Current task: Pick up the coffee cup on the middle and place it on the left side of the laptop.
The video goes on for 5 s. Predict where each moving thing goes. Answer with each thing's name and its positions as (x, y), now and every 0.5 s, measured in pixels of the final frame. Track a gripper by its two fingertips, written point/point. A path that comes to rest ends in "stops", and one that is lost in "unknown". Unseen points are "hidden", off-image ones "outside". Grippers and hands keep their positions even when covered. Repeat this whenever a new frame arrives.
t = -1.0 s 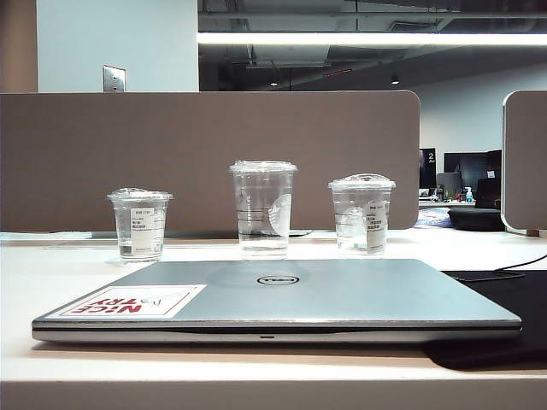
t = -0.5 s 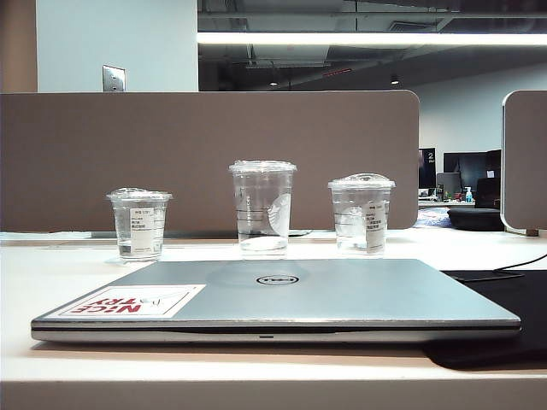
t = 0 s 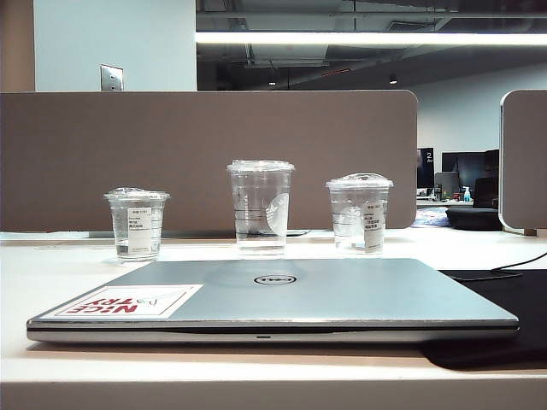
tall clear plastic coffee cup: (262, 209) (262, 209) (262, 209) (262, 209) (262, 209) (273, 208) (275, 208) (256, 177) (176, 147) (100, 179) (63, 219)
robot's left gripper: outside (58, 114)/(61, 113) (175, 203)/(212, 196) (231, 235)/(263, 228) (255, 235)/(286, 231) (271, 228)/(303, 230) (273, 225)/(302, 227) (261, 192)/(286, 188) (185, 165)/(211, 161) (75, 218)/(115, 217) (55, 241)/(100, 242)
robot's right gripper: outside (543, 199)/(543, 199) (544, 199)/(544, 199) (544, 199)/(544, 199) (544, 199)/(544, 199) (544, 203)/(544, 203) (544, 203)/(544, 203) (541, 203)/(541, 203) (471, 200)/(471, 200) (448, 197)/(448, 197) (448, 199)/(448, 199)

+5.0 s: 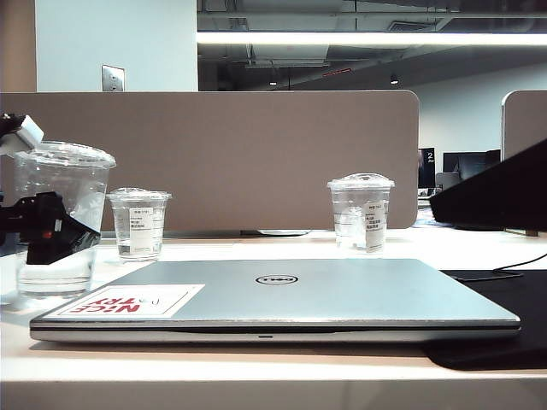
tall clear plastic coffee cup: (62, 219) (76, 222) stops
robot's left gripper: (54, 240)/(99, 241) (44, 248)/(98, 249) (24, 191)/(73, 180) (17, 118)/(22, 117) outside outside outside outside outside outside outside
robot's right gripper: (448, 198)/(448, 198) (448, 199)/(448, 199) (479, 197)/(479, 197) outside outside outside stops

